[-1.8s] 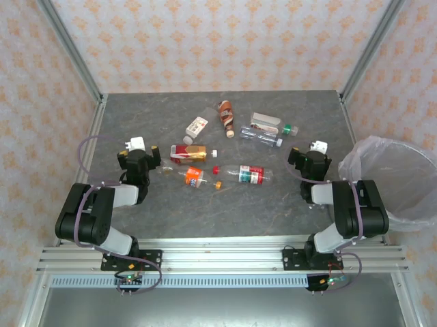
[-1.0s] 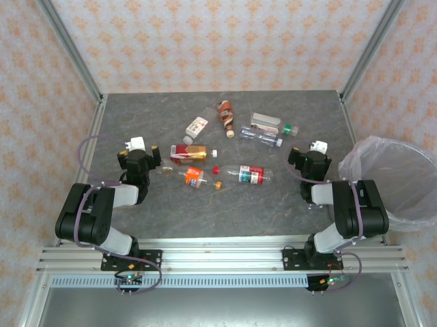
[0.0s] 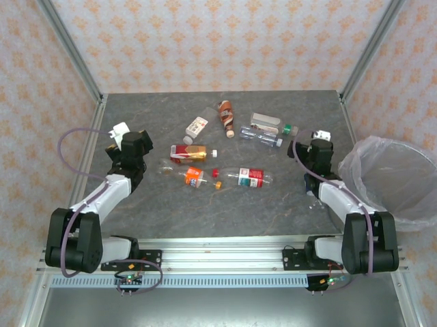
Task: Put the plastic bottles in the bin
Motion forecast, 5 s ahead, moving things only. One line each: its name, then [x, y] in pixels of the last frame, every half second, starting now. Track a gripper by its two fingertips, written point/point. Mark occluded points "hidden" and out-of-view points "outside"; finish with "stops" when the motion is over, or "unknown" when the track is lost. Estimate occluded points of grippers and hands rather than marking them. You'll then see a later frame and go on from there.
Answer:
blue-label clear bottle: [306, 187] [306, 187] [306, 187] [306, 187] [302, 175] [304, 161] [327, 139] [350, 117] [364, 134] [375, 161] hidden
robot's left gripper: [115, 146]/[139, 134] [127, 153]/[147, 138] [131, 171]/[150, 156] [131, 177]/[149, 161] [134, 176]/[151, 160] [139, 174]/[155, 158] [151, 164]/[168, 150] [154, 162]/[172, 148] [163, 149]/[183, 139] stops
robot's right gripper: [296, 143]/[320, 149] [300, 150]/[323, 157] [295, 162]/[318, 167] [294, 168]/[312, 171] [290, 166]/[302, 169] [291, 141]/[304, 145] [303, 107]/[316, 112] [349, 81]/[366, 88] [400, 94]/[418, 106] [398, 129]/[411, 141] [376, 135]/[388, 146]

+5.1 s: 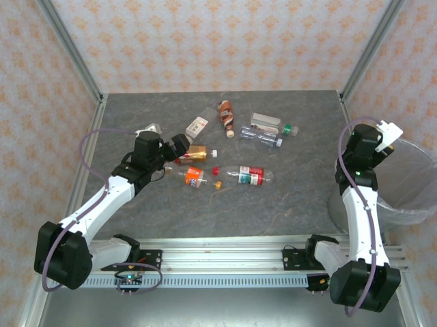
orange-label clear bottle: [189, 176] [189, 176] [189, 176] [189, 176] [189, 176] [189, 176] [189, 175] [189, 175] [188, 177] [191, 175] [199, 172]
robot's left gripper: [165, 150]/[184, 140] [165, 151]/[184, 140] [162, 152]/[182, 141] [156, 159]/[176, 146] [160, 171]/[177, 153] [158, 177]/[170, 156] [159, 176]/[169, 155] [161, 173]/[170, 158] [163, 170]/[174, 159] [168, 160]/[179, 151] [182, 151]/[193, 144]
robot's right gripper: [374, 133]/[386, 144] [373, 129]/[393, 150] [382, 129]/[403, 154] [352, 103]/[377, 122] [287, 106]/[313, 109] [269, 123]/[293, 123] [269, 124]/[293, 124] [268, 126]/[292, 126] [263, 138]/[284, 141] [240, 146]/[259, 149] [219, 155]/[234, 164]

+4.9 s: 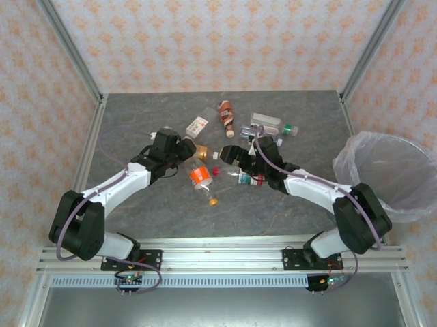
orange-label clear bottle: [198, 173] [203, 167] [205, 165] [207, 165] [211, 161] [220, 151] [240, 134] [274, 114] [342, 106] [392, 117] [402, 131]
robot's left gripper: [180, 153]/[191, 146] [187, 144]/[198, 138] [192, 140]/[202, 133] [191, 141]/[207, 131] [186, 133]/[203, 123] [161, 142]/[181, 131] [150, 157]/[169, 142] [154, 161]/[174, 148] [168, 154]/[187, 142] [171, 150]/[189, 140] [171, 150]/[189, 139]
robot's right gripper: [222, 153]/[238, 161] [204, 161]/[216, 168] [199, 165]/[209, 170] [200, 165]/[207, 168] [204, 167]/[213, 169] [213, 164]/[224, 164] [227, 139]/[241, 137] [266, 118]/[284, 117] [320, 104]/[341, 107] [383, 114]/[403, 125] [395, 133]/[410, 146]

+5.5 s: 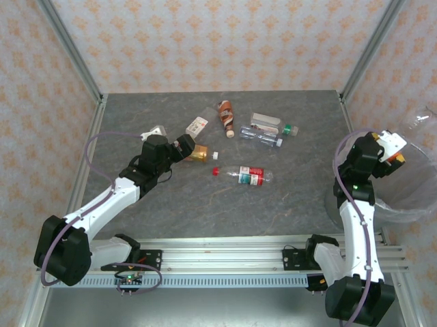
orange-label clear bottle: [398, 142] hidden hidden hidden hidden hidden [376, 198] stops
robot's left gripper: [171, 150]/[189, 139] [171, 151]/[190, 141] [169, 156]/[189, 144] [165, 163]/[183, 147] [170, 164]/[183, 144] [174, 162]/[184, 140] [179, 157]/[186, 135] [177, 161]/[183, 141] [175, 160]/[178, 142] [175, 155]/[178, 142] [170, 151]/[176, 138]
robot's right gripper: [381, 138]/[399, 155] [380, 136]/[401, 159] [379, 134]/[401, 159] [349, 122]/[372, 136] [306, 124]/[328, 124] [244, 153]/[264, 144] [244, 159]/[264, 149] [246, 158]/[267, 148] [246, 162]/[266, 152] [246, 162]/[266, 152] [246, 159]/[267, 153]

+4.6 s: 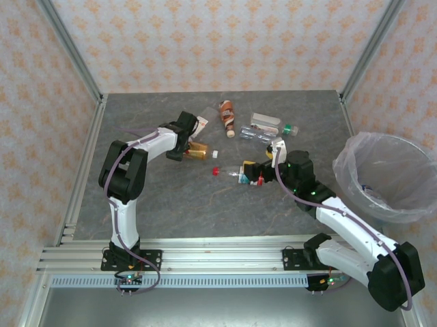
red and gold bottle: [193, 150] [190, 148] [188, 153] [202, 153] [211, 154] [213, 153] [214, 153] [217, 154] [221, 156] [227, 152] [244, 136]
robot's left gripper: [175, 155]/[178, 142] [169, 149]/[175, 135] [170, 145]/[181, 134] [192, 139]/[205, 132] [201, 136]/[215, 131] [204, 135]/[217, 130] [205, 135]/[218, 130] [204, 134]/[223, 127] [196, 128]/[216, 120] [163, 132]/[185, 121] [151, 140]/[174, 127]
robot's right gripper: [246, 162]/[266, 153] [246, 156]/[267, 153] [235, 146]/[251, 153] [217, 151]/[231, 155] [208, 153]/[222, 154] [207, 158]/[218, 158] [208, 156]/[215, 157] [208, 157]/[216, 157] [212, 159]/[220, 159] [220, 158]/[229, 157] [237, 143]/[249, 140]

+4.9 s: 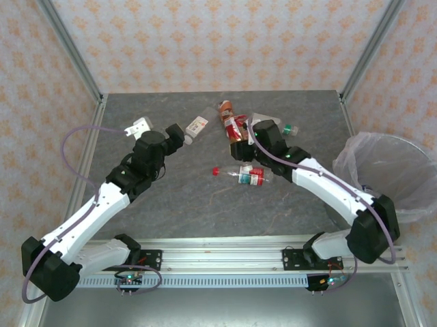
red and gold bottle: [240, 140] [263, 122] [308, 108] [355, 112] [388, 127] [402, 146] [396, 159] hidden hidden hidden [361, 176]
robot's left gripper: [152, 140]/[174, 128] [161, 139]/[184, 130] [166, 141]/[189, 133] [180, 138]/[203, 134] [186, 135]/[208, 132] [194, 131]/[216, 128] [199, 127]/[221, 125] [199, 128]/[221, 125] [199, 131]/[220, 128] [196, 139]/[218, 136] [188, 140]/[210, 136]
robot's right gripper: [234, 147]/[245, 144] [255, 127]/[269, 125] [299, 110]/[315, 112] [345, 110]/[363, 116] [381, 126]/[397, 136] [396, 143]/[410, 157] [387, 152]/[405, 172] [379, 149]/[401, 171] [374, 143]/[398, 165] [344, 125]/[372, 139] [270, 140]/[294, 133]

